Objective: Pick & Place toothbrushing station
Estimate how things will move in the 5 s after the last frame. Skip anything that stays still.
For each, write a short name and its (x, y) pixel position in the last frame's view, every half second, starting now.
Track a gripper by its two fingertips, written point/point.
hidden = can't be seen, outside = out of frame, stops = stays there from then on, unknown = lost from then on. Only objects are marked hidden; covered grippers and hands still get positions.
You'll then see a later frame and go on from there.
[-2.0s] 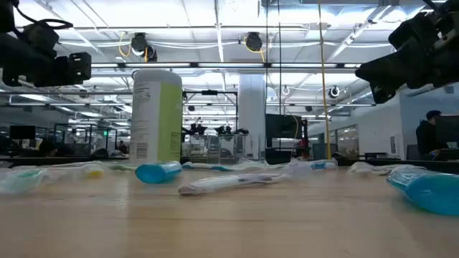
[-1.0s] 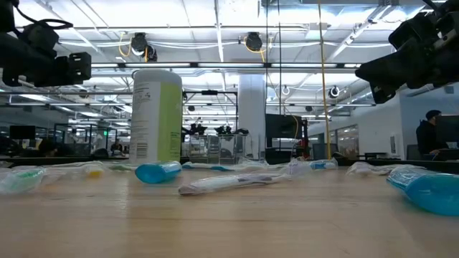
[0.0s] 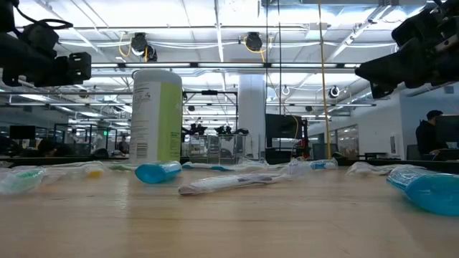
white and green wipes canister: (156, 120) (156, 120) (156, 120) (156, 120) (156, 120) (156, 120) (156, 120) (156, 120) (155, 120) (148, 121) (141, 123)
robot's left gripper: (76, 81)/(83, 80) (76, 82)/(84, 81) (106, 56)/(110, 55) (116, 35)/(119, 33) (127, 31)/(127, 26) (106, 0)/outside (125, 83)/(121, 77) (161, 78)/(159, 75) (168, 105)/(173, 106) (158, 101)/(165, 102) (161, 118)/(167, 120)
robot's right gripper: (362, 77)/(358, 79) (362, 78)/(359, 81) (357, 27)/(353, 31) (312, 18)/(310, 23) (279, 36)/(277, 40) (277, 42)/(276, 45) (276, 31)/(275, 33) (276, 33)/(275, 35) stops

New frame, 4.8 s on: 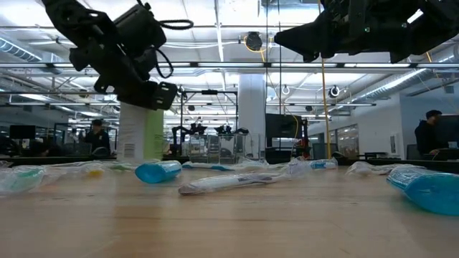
wrapped green and white toothbrush: (133, 167) (133, 167) (133, 167) (132, 167) (134, 160) (183, 103) (212, 66) (207, 81) (205, 110) (210, 125) (213, 131)
robot's left gripper: (151, 107)/(158, 109) (173, 125)/(174, 126) (150, 144)/(145, 146) (150, 162)/(141, 166) (145, 170)/(142, 171) (215, 89)/(216, 89) (232, 30)/(232, 30) (212, 50)/(212, 50) (211, 86)/(212, 86) (216, 100)/(220, 99) (206, 116)/(217, 117)

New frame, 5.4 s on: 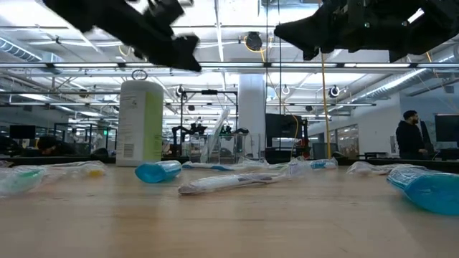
small blue mouthwash bottle: (158, 172) (158, 172) (158, 172) (160, 172) (166, 171) (169, 170) (174, 168) (139, 173) stops
robot's left gripper: (190, 65)/(201, 67) (146, 78)/(147, 68) (155, 114)/(164, 100) (173, 159)/(186, 145) (176, 174)/(189, 162) (178, 173)/(189, 162) (180, 171)/(186, 166) (191, 162)/(192, 158) (223, 116)/(225, 105) (158, 140)/(173, 129) (156, 143)/(173, 136)
robot's right gripper: (276, 27)/(275, 30) (276, 18)/(275, 21) (276, 19)/(275, 22) (276, 21)/(274, 24) (276, 21)/(274, 24) (276, 21)/(274, 24) (276, 21)/(274, 24) (276, 21)/(274, 24) (275, 24)/(274, 27) stops

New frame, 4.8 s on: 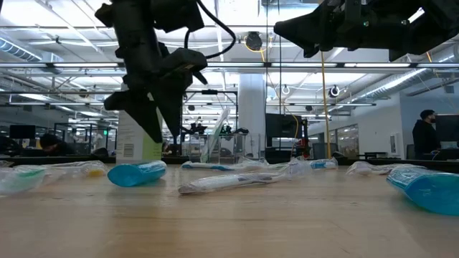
small blue mouthwash bottle: (137, 173) (137, 173) (139, 173) (141, 172) (197, 136) (226, 105) (227, 106) (223, 120) (220, 129) (220, 133) (223, 142)
robot's left gripper: (161, 142)/(177, 135) (149, 163)/(168, 157) (149, 179)/(169, 174) (155, 178)/(166, 175) (228, 125)/(236, 122) (224, 88)/(232, 89) (225, 91)/(232, 91) (223, 102)/(230, 101) (220, 115)/(226, 114) (224, 117)/(230, 116) (221, 117)/(230, 117)

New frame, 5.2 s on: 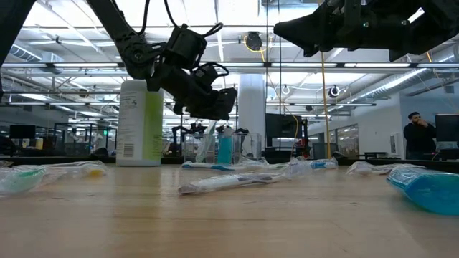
wrapped grey and white toothbrush: (385, 170) (385, 170) (385, 170) (385, 170) (385, 170) (385, 170) (388, 170) (334, 144) (279, 118) (246, 110) (243, 125)
robot's left gripper: (221, 117)/(230, 117) (220, 96)/(227, 94) (177, 40)/(181, 35) (139, 36)/(140, 30) (144, 45)/(145, 39) (149, 52)/(151, 47) (149, 50)/(149, 43) (147, 48)/(146, 39) stops
robot's right gripper: (275, 28)/(274, 30) (275, 27)/(274, 29) (271, 13)/(269, 21) (229, 50)/(228, 53) (346, 135)/(337, 129) (380, 173)/(365, 165) (388, 177)/(380, 175) (287, 96)/(287, 97) (245, 31)/(245, 31) (242, 90)/(243, 90) (240, 99)/(245, 100)

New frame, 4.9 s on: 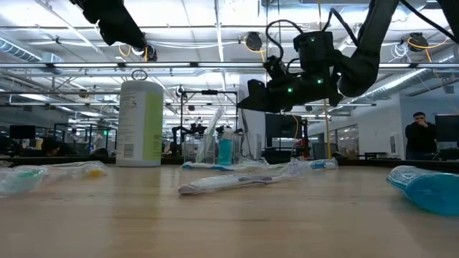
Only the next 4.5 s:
wrapped grey and white toothbrush: (245, 125) (236, 127) stops
wrapped orange and white toothbrush: (57, 171) (57, 171) (57, 171) (57, 171) (57, 171) (57, 171) (56, 170) (157, 133) (197, 92) (198, 99)
robot's left gripper: (146, 47)/(144, 38) (146, 47)/(144, 39) (142, 48)/(140, 38) (73, 112)/(78, 100) (74, 161)/(86, 156) (66, 184)/(75, 183) (72, 184)/(73, 184) (188, 113)/(188, 113) (208, 72)/(208, 72) (205, 75)/(205, 75)
robot's right gripper: (241, 103)/(245, 104) (259, 93)/(266, 92) (255, 72)/(260, 77) (251, 67)/(255, 70) (249, 58)/(253, 59) (249, 58)/(253, 59) (249, 59)/(253, 60) (249, 62)/(253, 65) (253, 72)/(256, 76) (254, 59)/(256, 66)

